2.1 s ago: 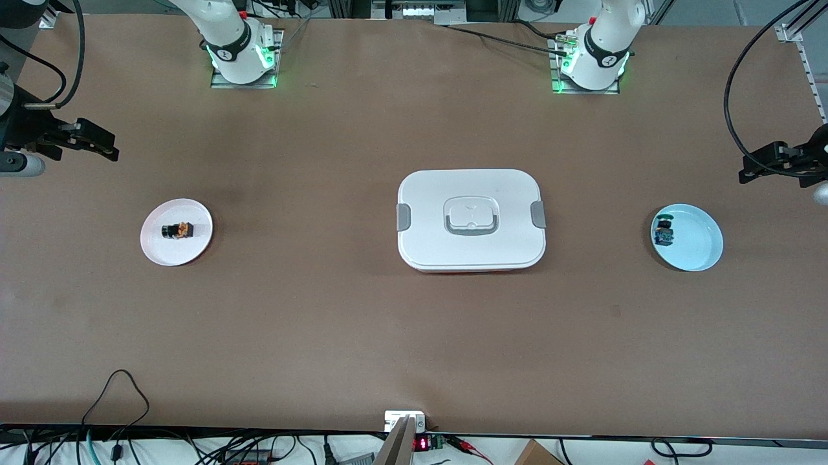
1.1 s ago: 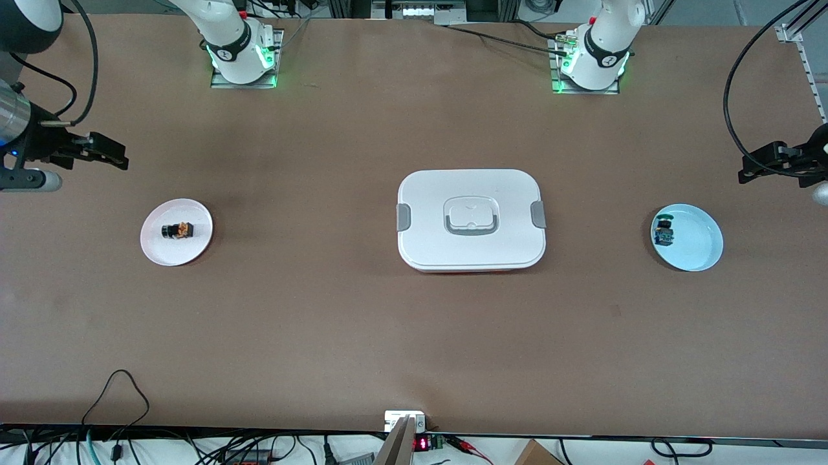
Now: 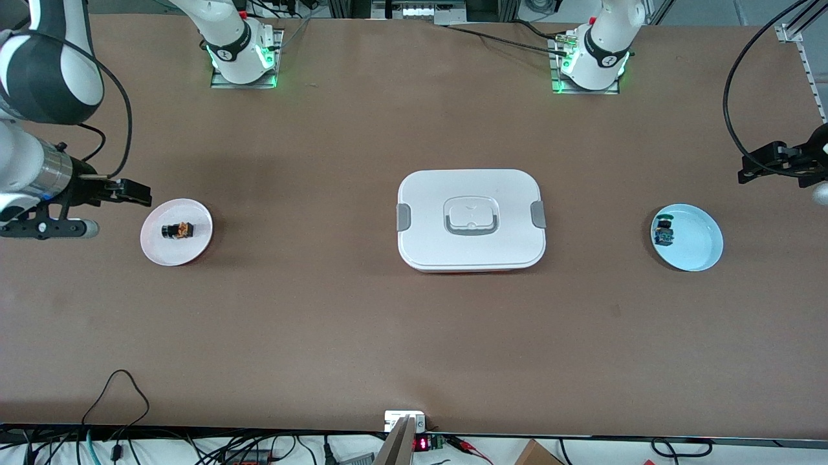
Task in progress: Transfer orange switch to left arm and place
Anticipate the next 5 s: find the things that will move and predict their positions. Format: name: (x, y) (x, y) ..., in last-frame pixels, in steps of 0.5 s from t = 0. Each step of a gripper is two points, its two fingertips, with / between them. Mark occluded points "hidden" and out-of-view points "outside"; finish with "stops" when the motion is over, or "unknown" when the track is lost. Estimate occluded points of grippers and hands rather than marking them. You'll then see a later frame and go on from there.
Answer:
robot's right gripper: (101, 201)/(147, 201) (116, 213)/(160, 212) (129, 231)/(170, 224) (137, 226)/(174, 222) (144, 225)/(179, 222) (150, 228)/(184, 226) (149, 231)/(183, 230) (154, 232)/(187, 230) (157, 234)/(190, 231) (161, 231)/(194, 227) (167, 232)/(191, 228)

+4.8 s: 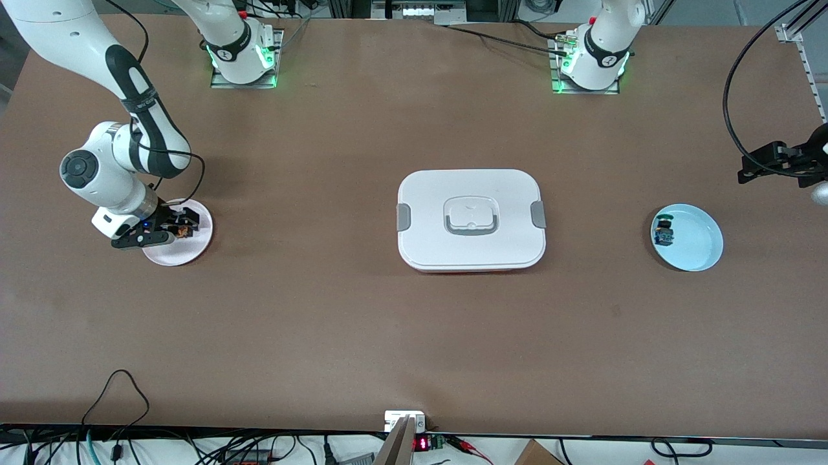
orange and black switch: (179, 230) (172, 225) (165, 220) (180, 216) (221, 192) (314, 150) (422, 111) (456, 113) (477, 114) stops
robot's left gripper: (742, 178)/(799, 182) (742, 178)/(799, 182) (742, 178)/(799, 182) (741, 178)/(796, 183) (728, 185)/(773, 192) (698, 177)/(728, 185) (662, 167)/(663, 177) (607, 164)/(597, 173) (539, 131)/(537, 148) (500, 106)/(497, 123) (484, 102)/(483, 120)
robot's right gripper: (162, 232)/(194, 227) (166, 230)/(190, 225) (152, 224)/(177, 217) (164, 227)/(192, 215) (202, 206)/(230, 185) (313, 168)/(326, 131) (427, 133)/(427, 90) (475, 134)/(475, 91) (483, 136)/(484, 93) stops

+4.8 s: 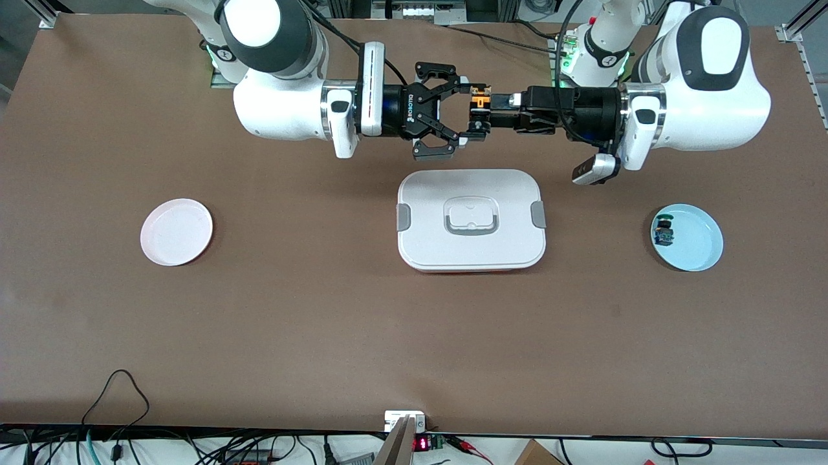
orange and black switch: (479, 111) (480, 110) (482, 109) (489, 110) (527, 121) (603, 149) (678, 191) (706, 219) (698, 231) stops
robot's left gripper: (489, 103)/(487, 120) (481, 103)/(480, 119) (474, 107)/(475, 115) (478, 108)/(478, 116) (510, 112)/(511, 121) (590, 149)/(599, 156) (687, 192)/(703, 194) (698, 223)/(714, 225) (692, 233)/(708, 234) (687, 239)/(716, 242) (719, 260)/(760, 263)
robot's right gripper: (485, 133)/(486, 91) (488, 131)/(489, 88) (489, 130)/(489, 88) (485, 136)/(485, 81) (482, 137)/(483, 80) (420, 179)/(425, 122) (326, 207)/(338, 158) (243, 197)/(274, 170) (160, 178)/(205, 170) (84, 184)/(132, 185) (79, 187)/(128, 189)

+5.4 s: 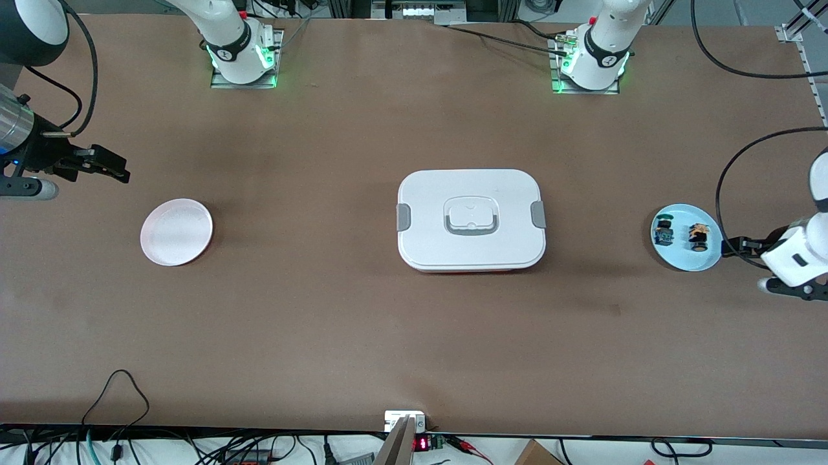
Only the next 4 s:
robot's left gripper: (728, 253)/(776, 259) (738, 251)/(787, 258) (700, 216)/(756, 227) (761, 183)/(818, 189) (728, 167)/(778, 172) (727, 165)/(778, 169) (737, 167)/(789, 170) (730, 179)/(781, 183) (725, 181)/(777, 185)

